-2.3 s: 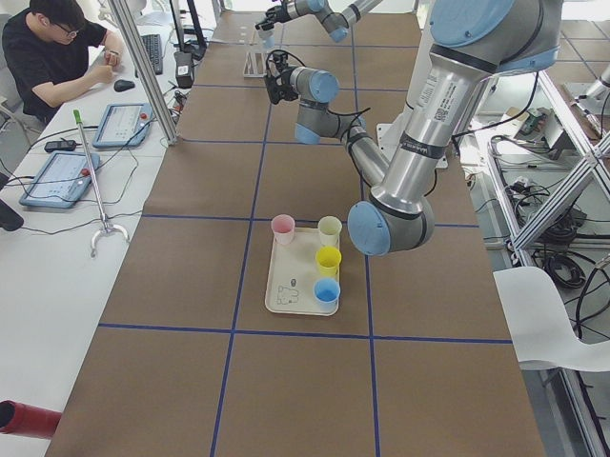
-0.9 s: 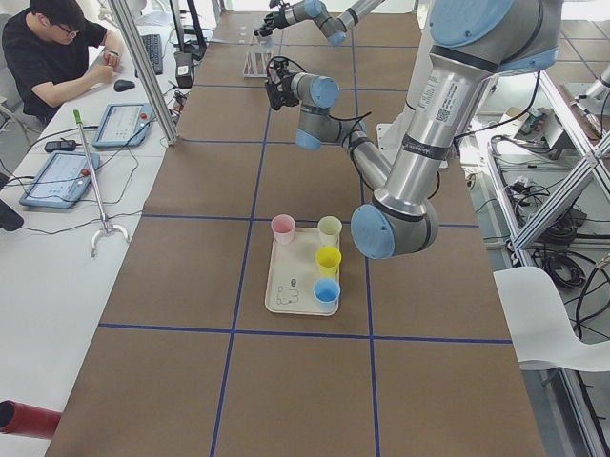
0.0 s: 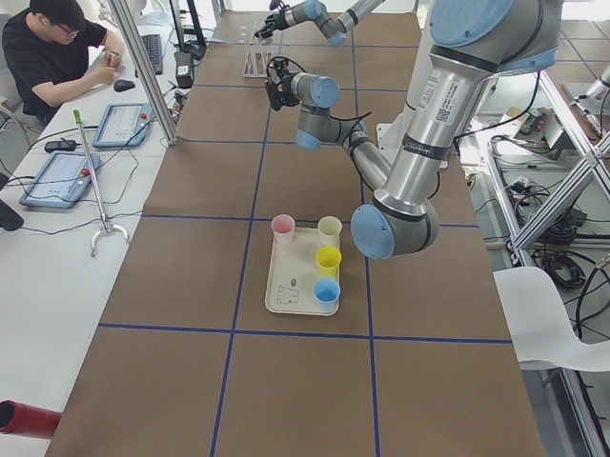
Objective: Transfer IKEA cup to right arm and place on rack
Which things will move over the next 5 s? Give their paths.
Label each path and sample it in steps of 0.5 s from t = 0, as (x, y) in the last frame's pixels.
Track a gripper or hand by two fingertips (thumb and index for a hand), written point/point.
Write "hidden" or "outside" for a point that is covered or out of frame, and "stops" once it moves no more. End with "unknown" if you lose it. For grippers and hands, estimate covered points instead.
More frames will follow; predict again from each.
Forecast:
robot's left gripper: (280, 93)/(273, 67) (280, 94)/(273, 68) (280, 93)/(273, 67) (274, 101)/(268, 73) (260, 137)/(259, 108) (257, 170)/(261, 142) (261, 200)/(267, 175) (271, 226)/(277, 203) (278, 239)/(285, 217) (280, 239)/(285, 222) (280, 240)/(284, 228)
robot's right gripper: (256, 37)/(260, 28) (258, 37)/(262, 26) (258, 36)/(262, 24) (260, 25)/(262, 16) (264, 17)/(266, 13) (262, 17)/(267, 19) (261, 22)/(269, 28) (262, 29)/(270, 37) stops

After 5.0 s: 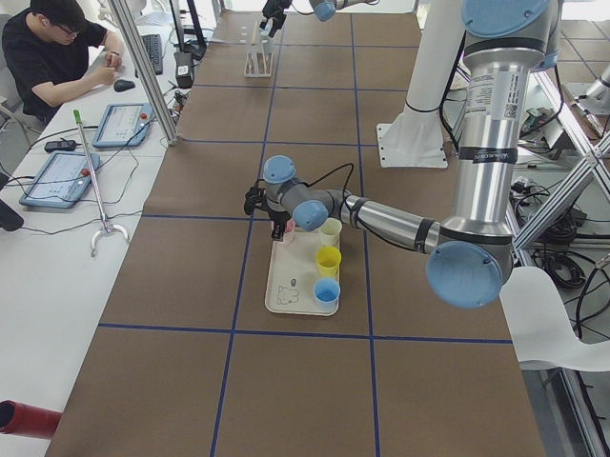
pink cup: (283, 229) (283, 229) (274, 217) (264, 204) (252, 179) (237, 147) (238, 120) (245, 103) (252, 87) (260, 72) (265, 64)
robot's left gripper: (280, 240)/(284, 227) (282, 238)/(283, 233) (283, 233)/(283, 232) (271, 220)/(272, 220) (248, 178)/(248, 178) (244, 151)/(243, 151) (249, 127)/(249, 126) (251, 111)/(251, 110) (262, 86)/(262, 86) (269, 77)/(269, 76) (275, 72)/(275, 72)
robot's right gripper: (262, 31)/(270, 39) (262, 31)/(270, 39) (262, 31)/(270, 38) (262, 30)/(270, 38) (260, 30)/(268, 38) (259, 32)/(267, 40) (261, 39)/(269, 49) (264, 43)/(272, 58) (265, 43)/(273, 61) stops

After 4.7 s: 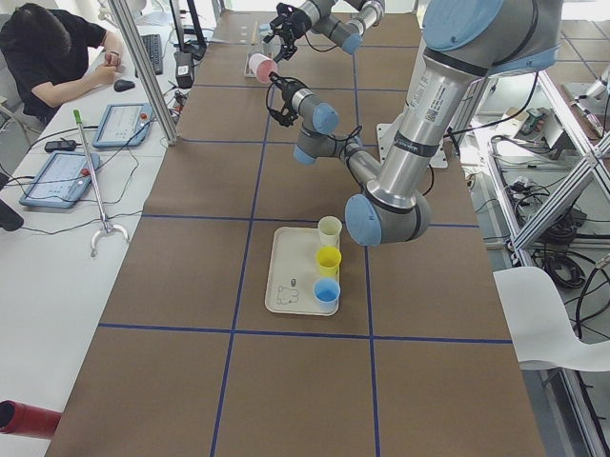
pink cup: (262, 67) (266, 63) (270, 60) (272, 59) (275, 58) (278, 57) (278, 57) (270, 50) (262, 44) (251, 40) (254, 21)
robot's left gripper: (272, 75)/(271, 75) (276, 70)/(276, 70) (280, 69)/(279, 68) (281, 67)/(281, 67) (285, 64)/(284, 64) (286, 63)/(286, 63) (289, 65)/(284, 60) (295, 71)/(280, 58) (295, 77)/(282, 61) (298, 95)/(288, 76) (300, 105)/(292, 80)
robot's right gripper: (265, 44)/(274, 63) (266, 46)/(275, 64) (267, 47)/(275, 66) (267, 48)/(276, 66) (267, 48)/(276, 66) (267, 48)/(275, 66) (266, 51)/(273, 65) (265, 51)/(271, 66) (251, 37)/(257, 52) (240, 36)/(246, 42) (245, 21)/(250, 17)

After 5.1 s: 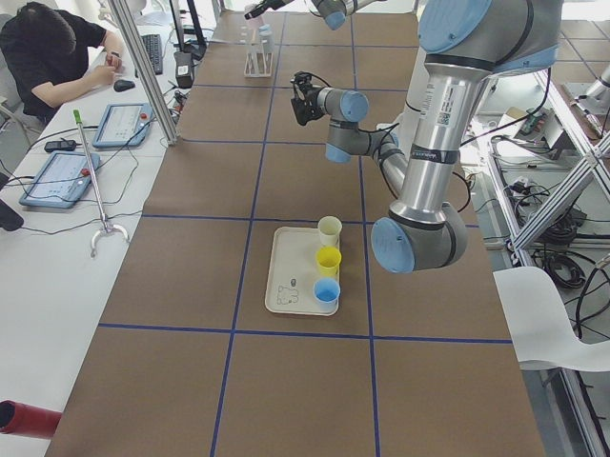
pink cup: (254, 17) (257, 21) (260, 26) (262, 31) (263, 35) (264, 40) (265, 45) (266, 51) stops
hand on the left: (111, 66)/(118, 70) (111, 66)/(119, 70) (111, 67)/(119, 71) (111, 67)/(118, 71) (111, 67)/(118, 71) (102, 56)/(108, 59) (81, 34)/(86, 33) (61, 11)/(65, 6) (56, 12)/(57, 6) (57, 17)/(56, 11) (76, 31)/(78, 28)
robot's left gripper: (301, 107)/(293, 82) (301, 112)/(294, 87) (301, 112)/(294, 87) (301, 113)/(294, 88) (301, 113)/(294, 88) (301, 113)/(294, 88) (300, 114)/(293, 89) (291, 137)/(287, 110) (287, 192)/(290, 166) (300, 244)/(308, 220) (302, 283)/(312, 258)
robot's right gripper: (246, 20)/(251, 14) (251, 27)/(256, 19) (256, 32)/(260, 23) (257, 37)/(261, 28) (258, 41)/(262, 31) (259, 42)/(264, 32) (259, 41)/(264, 29) (265, 37)/(268, 26) (276, 43)/(278, 35) (282, 51)/(285, 47) (285, 57)/(288, 54)

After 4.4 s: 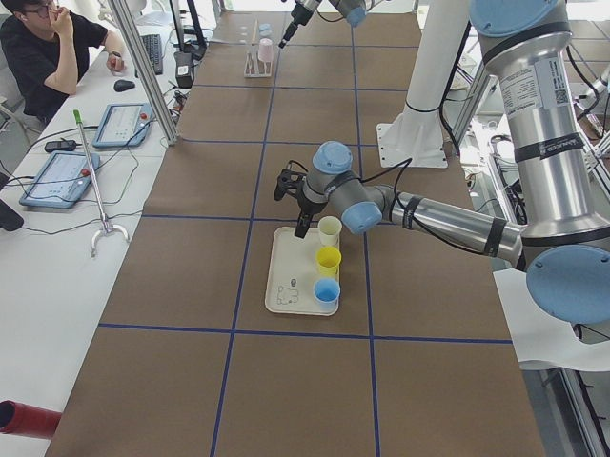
bright blue cup: (327, 293) (327, 293) (327, 293) (327, 293) (327, 293) (327, 293) (327, 293) (326, 289) (323, 283) (291, 248) (259, 213)
hand on the left: (52, 14)/(51, 8) (72, 28)/(74, 25) (92, 42)/(96, 42) (111, 56)/(118, 59) (113, 59)/(121, 62) (113, 60)/(122, 63) stops
robot's left gripper: (297, 234)/(305, 210) (301, 278)/(311, 253) (308, 301)/(318, 275) (311, 316)/(321, 289) (313, 316)/(322, 291) (314, 312)/(321, 294) (315, 310)/(322, 293) (319, 306)/(324, 294) (320, 295)/(320, 294) (286, 292)/(287, 291) (232, 250)/(233, 249)
robot's right gripper: (281, 49)/(283, 44) (285, 57)/(287, 53) stops

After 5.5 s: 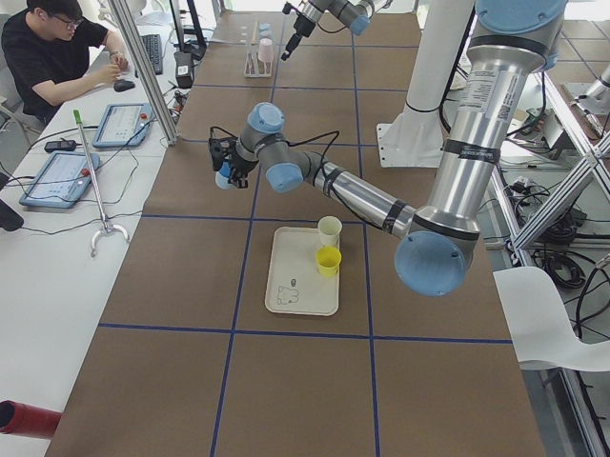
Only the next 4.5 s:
bright blue cup: (226, 176) (234, 141) (243, 107) (252, 82) (262, 71) (268, 67) (272, 66) (274, 65) stops
robot's left gripper: (231, 182)/(231, 181) (249, 127)/(249, 126) (256, 105)/(255, 104) (263, 91)/(262, 91) (274, 77)/(274, 77) (278, 73)/(278, 73) (281, 73)/(281, 73) (284, 71)/(284, 70) stops
robot's right gripper: (283, 61)/(286, 59) (271, 61)/(278, 65) (266, 63)/(274, 74) (266, 57)/(274, 72) stops

